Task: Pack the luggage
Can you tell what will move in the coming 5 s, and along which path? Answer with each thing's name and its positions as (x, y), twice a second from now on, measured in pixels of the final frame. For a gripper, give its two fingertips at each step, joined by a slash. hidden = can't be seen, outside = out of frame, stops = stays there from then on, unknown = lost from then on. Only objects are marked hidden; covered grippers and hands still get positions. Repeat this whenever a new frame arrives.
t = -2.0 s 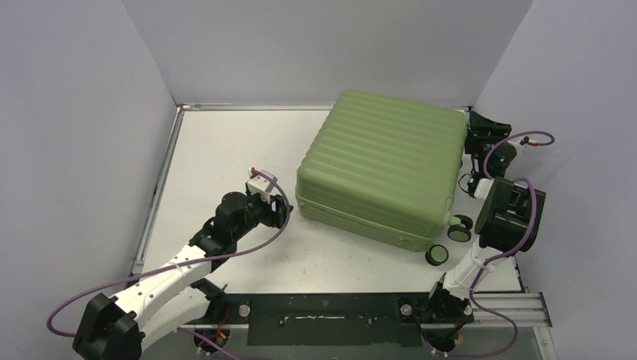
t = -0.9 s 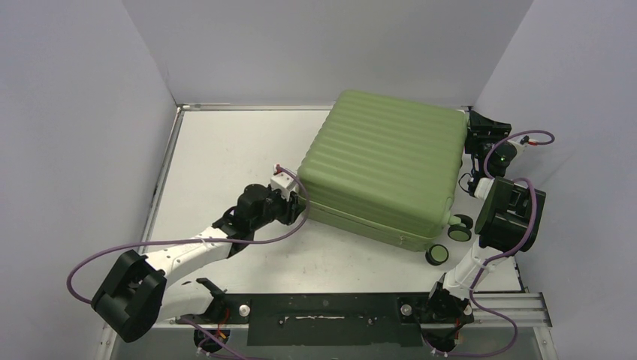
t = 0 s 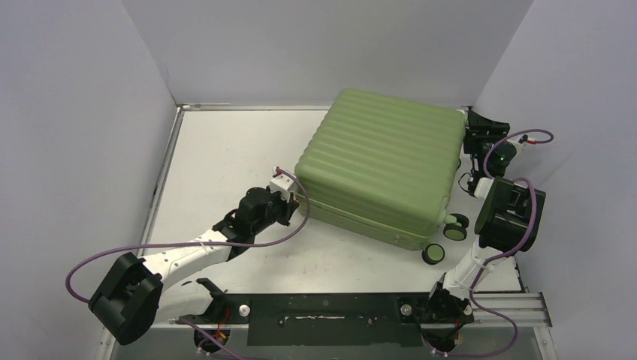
green hard-shell suitcase: (381, 170) (376, 168) (372, 165) (369, 163) (367, 160) (365, 156) (366, 156) (366, 158) (366, 158) (366, 157) (364, 152)
robot's left gripper: (297, 203)/(297, 203) (289, 197)/(289, 197) (283, 189)/(283, 189) (281, 183)/(281, 183) (278, 177)/(278, 177) (275, 165)/(275, 165) (281, 178)/(281, 178) (276, 171)/(296, 185) (239, 130)/(266, 129) (266, 147)/(285, 139) (278, 159)/(292, 154)
robot's right gripper: (469, 113)/(465, 125) (465, 113)/(462, 125) (462, 113)/(460, 125) (461, 113)/(459, 125) (460, 112)/(458, 125) (457, 112)/(457, 124) (457, 110)/(457, 123) (459, 111)/(462, 133) (461, 122)/(463, 147) (437, 120)/(444, 142) (421, 106)/(434, 124)

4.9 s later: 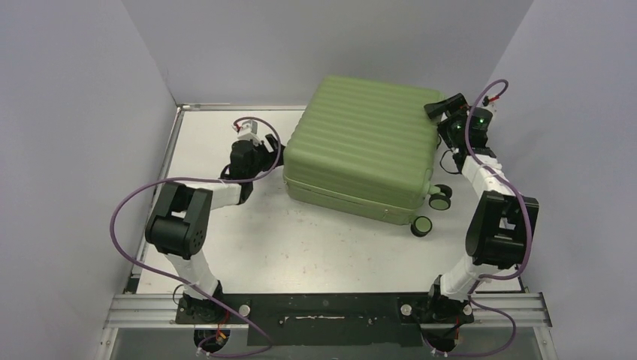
green hard-shell suitcase: (364, 151) (362, 157) (353, 167) (348, 173) (348, 173) (348, 173) (348, 173) (348, 173) (349, 168) (348, 169) (345, 175)
robot's left gripper: (277, 156)/(292, 151) (273, 185)/(289, 182) (275, 211)/(298, 212) (247, 191)/(275, 189) (244, 168)/(263, 154) (251, 144)/(265, 126) (259, 149)/(274, 133) (263, 149)/(277, 133) (263, 144)/(277, 130) (258, 134)/(274, 122) (265, 146)/(282, 139)
robot's right gripper: (423, 107)/(436, 126) (398, 105)/(417, 113) (371, 101)/(395, 103) (354, 109)/(379, 110) (368, 129)/(393, 132) (408, 87)/(428, 103) (380, 92)/(398, 104) (365, 80)/(377, 94) (370, 71)/(374, 81) (372, 69)/(374, 79) (362, 85)/(367, 98)

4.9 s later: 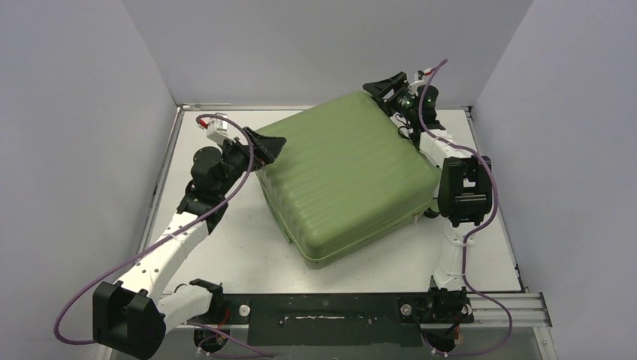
green hard-shell suitcase: (345, 175) (344, 176) (344, 176) (344, 176) (344, 176) (344, 176) (344, 176) (344, 176) (344, 176) (353, 169) (362, 161)
robot's left gripper: (267, 145)/(283, 138) (244, 152)/(266, 145) (240, 170)/(254, 152) (253, 170)/(256, 153) (253, 172)/(257, 155) (253, 189)/(276, 185) (272, 236)/(296, 241) (276, 243)/(276, 243) (278, 226)/(278, 226) (285, 208)/(285, 208) (270, 191)/(285, 187)
robot's right gripper: (362, 85)/(366, 98) (383, 68)/(396, 82) (401, 68)/(415, 85) (399, 78)/(411, 96) (398, 80)/(410, 97) (388, 62)/(409, 76) (368, 149)/(394, 150) (385, 156)/(412, 153) (382, 164)/(409, 161) (376, 159)/(403, 159) (380, 155)/(408, 155)

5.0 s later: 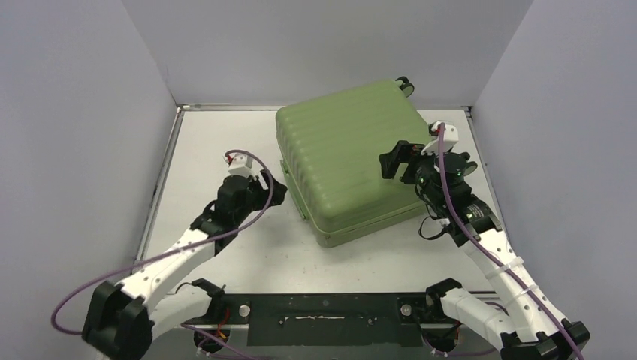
robot's left gripper: (269, 192)/(286, 188) (302, 235)/(325, 247) (317, 232)/(334, 237) (312, 236)/(332, 240) (319, 235)/(337, 239) (321, 236)/(331, 238) (327, 239)/(329, 240) (328, 239)/(328, 239) (304, 235)/(304, 235) stops
robot's right gripper: (380, 155)/(409, 155) (386, 155)/(415, 155) (389, 160)/(418, 160) (389, 161)/(418, 161) (389, 161)/(418, 162) (390, 162)/(419, 163) (390, 164)/(419, 165) (389, 166)/(418, 167) (398, 166)/(428, 171) (434, 163)/(456, 186) (443, 160)/(452, 188)

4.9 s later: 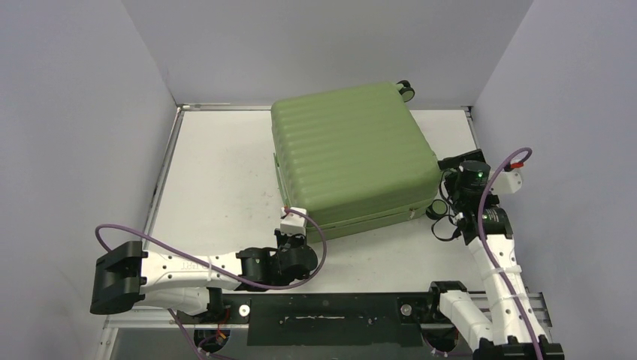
green hard-shell suitcase: (354, 160) (354, 160) (354, 159) (352, 158) (351, 157) (350, 156) (348, 155) (345, 153) (340, 149) (336, 145) (336, 145)
robot's left gripper: (303, 234)/(303, 234) (303, 234)/(303, 234) (296, 231)/(296, 231) (287, 222)/(287, 222) (283, 209)/(283, 209) (278, 192)/(278, 192) (274, 174)/(274, 174) (268, 152)/(268, 152) (262, 131)/(262, 131) (249, 130)/(256, 125) (221, 151)/(239, 134)
robot's right gripper: (445, 159)/(456, 187) (442, 160)/(447, 179) (443, 161)/(446, 173) (440, 160)/(443, 172) (436, 157)/(440, 170) (434, 156)/(439, 169) (433, 156)/(438, 168) (429, 154)/(435, 167) (418, 153)/(425, 166) (414, 155)/(422, 167) (416, 158)/(433, 173)

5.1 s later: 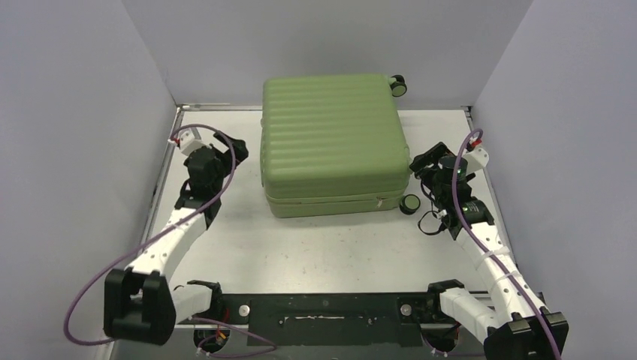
green hard-shell suitcase: (336, 145) (310, 144) (307, 146) (307, 146) (306, 146) (306, 145) (306, 145) (304, 150) (300, 156) stops
robot's left gripper: (223, 158)/(242, 142) (204, 175)/(228, 159) (197, 181)/(221, 165) (209, 182)/(234, 169) (212, 185)/(237, 172) (216, 186)/(240, 174) (220, 187)/(245, 175) (218, 189)/(243, 176) (213, 192)/(238, 179) (200, 189)/(226, 173) (213, 179)/(232, 158)
robot's right gripper: (415, 158)/(432, 173) (375, 175)/(394, 187) (410, 122)/(439, 137) (398, 81)/(416, 95) (380, 84)/(393, 98) (398, 98)/(398, 98) (400, 115)/(407, 122) (359, 165)/(375, 161) (335, 198)/(348, 189) (303, 219)/(323, 204) (384, 88)/(407, 95)

